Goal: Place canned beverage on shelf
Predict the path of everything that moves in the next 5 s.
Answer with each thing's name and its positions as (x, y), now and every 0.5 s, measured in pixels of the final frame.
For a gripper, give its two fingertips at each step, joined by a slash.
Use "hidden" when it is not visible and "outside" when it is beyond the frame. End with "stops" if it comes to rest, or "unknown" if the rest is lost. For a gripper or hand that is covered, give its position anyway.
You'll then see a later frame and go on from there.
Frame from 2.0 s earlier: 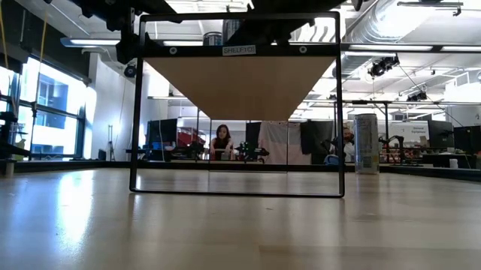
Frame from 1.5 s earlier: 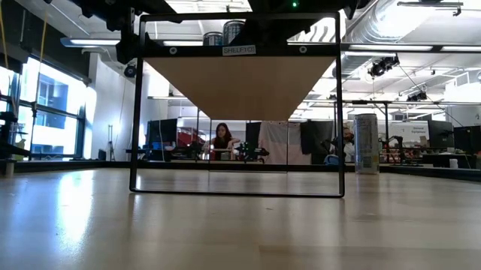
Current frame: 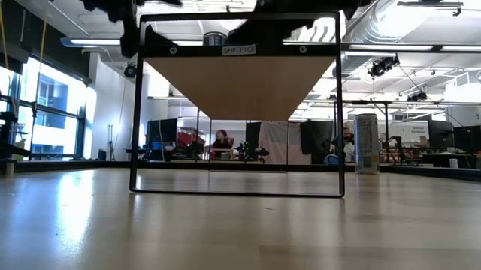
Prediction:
robot's left gripper: (178, 47)/(183, 12) outside (166, 7)/outside outside outside outside (142, 2)/outside (141, 4)/outside (142, 5)/outside (146, 11)/outside (147, 12)/outside
robot's right gripper: (227, 42)/(227, 42) outside outside outside/(287, 3) (300, 53)/(325, 73) (331, 89)/(359, 94) (345, 104)/(376, 108) (346, 104)/(377, 108) (348, 105)/(379, 108) (351, 106)/(383, 108) (356, 107)/(389, 109)

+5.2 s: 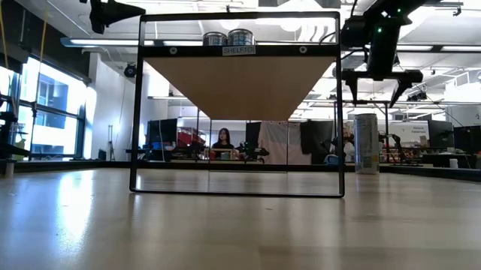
tall silver beverage can: (366, 144) (366, 144) (367, 144) (368, 144) (366, 128) (362, 89) (354, 48) (349, 15) hidden hidden hidden
robot's left gripper: (147, 12)/outside (147, 12)/outside (147, 13)/outside (147, 13)/outside (147, 13)/outside (149, 1)/outside outside outside outside outside outside
robot's right gripper: (356, 107)/(388, 110) (349, 129)/(380, 129) (353, 132)/(381, 131) (358, 133)/(377, 133) (357, 133)/(377, 132) (354, 79)/(372, 84) (368, 16)/(385, 25) outside/(359, 2) outside outside outside

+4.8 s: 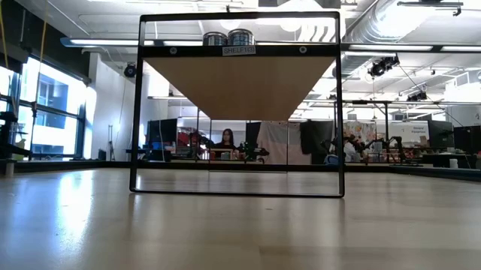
tall silver beverage can: hidden hidden (252, 0) (260, 7) (270, 14) (275, 19) stops
robot's right gripper: outside outside outside outside outside/(270, 12) (265, 3)/(273, 23) (264, 2)/(272, 22) outside/(275, 27) outside/(284, 26) outside/(306, 5) (387, 54)/(399, 63)

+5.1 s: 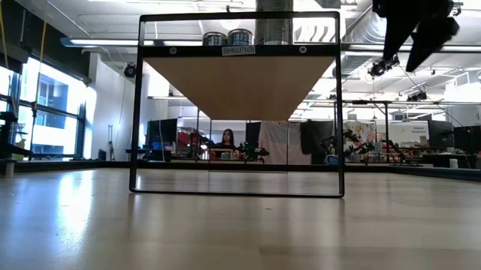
tall silver beverage can: (274, 19) (274, 19) (274, 19) (274, 19) (274, 19) (274, 19) (274, 19) (274, 19) (274, 19) (266, 21) (258, 23)
robot's right gripper: (386, 59)/(406, 71) (379, 48)/(394, 65) (366, 38)/(379, 60) (351, 45)/(351, 48) (311, 2)/(311, 2) (301, 5)/(301, 5) (301, 5)/(301, 5) (301, 5)/(301, 5) (301, 4)/(301, 4) (288, 17)/(288, 17) (264, 24)/(264, 24)

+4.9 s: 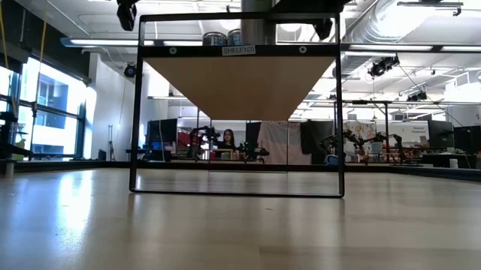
tall silver beverage can: (259, 23) (256, 24) (256, 24) (248, 26) (239, 29) (235, 31) (234, 31) (233, 32) (230, 36) stops
robot's right gripper: (267, 18)/(267, 18) (273, 25)/(273, 25) (274, 21)/(274, 21) (266, 23)/(266, 23) (256, 29)/(256, 29) (248, 32)/(248, 32) (247, 30)/(247, 30) (242, 24)/(242, 24) (235, 27)/(235, 27) (238, 30)/(238, 30) (249, 42)/(249, 42)

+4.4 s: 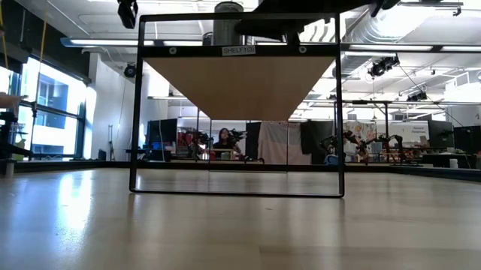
tall silver beverage can: (228, 38) (228, 38) (228, 38) (228, 38) (225, 38) (218, 38) stops
robot's left gripper: outside outside outside (174, 17)/(174, 17) (175, 51)/(175, 51) (180, 47)/(180, 47) (184, 54)/(184, 54) (194, 57)/(194, 57) (202, 59)/(202, 59) (201, 57)/(201, 57) (193, 56)/(193, 56)
robot's right gripper: (235, 29)/(235, 29) (247, 40)/(247, 40) (249, 43)/(249, 43) (246, 38)/(246, 38) (244, 32)/(244, 32) (234, 35)/(234, 35) (232, 38)/(232, 38) (232, 39)/(232, 39) (232, 39)/(232, 39) (231, 36)/(231, 36) (238, 33)/(238, 33)

